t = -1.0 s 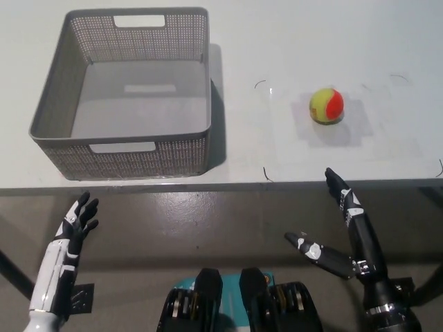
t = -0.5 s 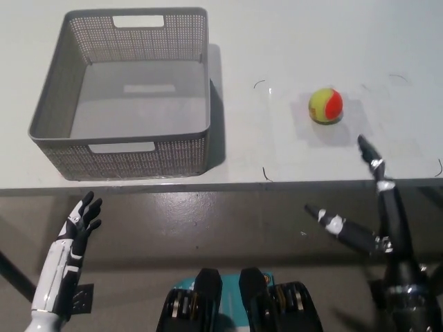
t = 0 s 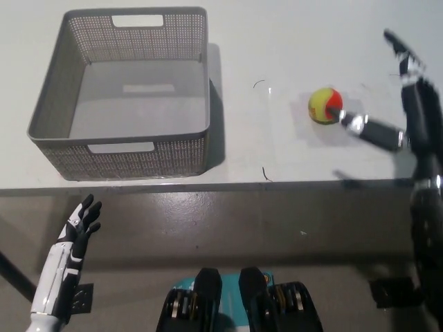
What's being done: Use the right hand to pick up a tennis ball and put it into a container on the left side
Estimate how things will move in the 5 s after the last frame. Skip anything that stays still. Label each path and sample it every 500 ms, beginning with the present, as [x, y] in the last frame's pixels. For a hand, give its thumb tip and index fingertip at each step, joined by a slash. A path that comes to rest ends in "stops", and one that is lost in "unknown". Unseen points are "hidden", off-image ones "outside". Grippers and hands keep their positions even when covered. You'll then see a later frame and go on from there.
yellow and orange tennis ball: [325, 105] [327, 104] [327, 104] [327, 104] [327, 104] [327, 104] [327, 104] [323, 98] [325, 80] hidden hidden
left hand: [83, 233]/[91, 196] [83, 236]/[91, 198] [80, 239]/[88, 201] [78, 242]/[86, 204] [76, 243]/[84, 205] [73, 243]/[80, 204] [66, 241]/[73, 203] [57, 236]/[64, 197] [56, 235]/[63, 196] [55, 235]/[62, 197] [62, 235]/[69, 197]
right hand: [328, 110]/[386, 31] [309, 51]/[366, 0] [301, 62]/[340, 6] [297, 83]/[332, 31] [291, 102]/[323, 56] [290, 111]/[320, 73] [296, 116]/[323, 80] [303, 98]/[319, 80] [306, 76]/[323, 63] outside outside

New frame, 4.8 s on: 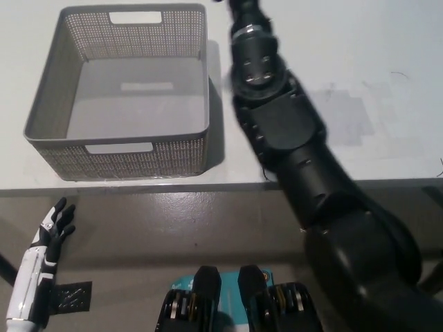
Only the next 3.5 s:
yellow and orange tennis ball: hidden [131, 43] [131, 57] [108, 106] [83, 134] [76, 135] stops
left hand: [57, 237]/[64, 199] [68, 232]/[75, 194] [74, 230]/[82, 190] [77, 228]/[85, 187] [79, 228]/[88, 187] [81, 230]/[89, 190] [81, 240]/[90, 202] [80, 249]/[89, 212]
right hand: outside [109, 44]/[127, 18] [110, 63]/[120, 26] [108, 77]/[123, 22] [122, 31]/[155, 6] [201, 32]/[248, 0] [278, 136]/[327, 79] [311, 219]/[357, 158]

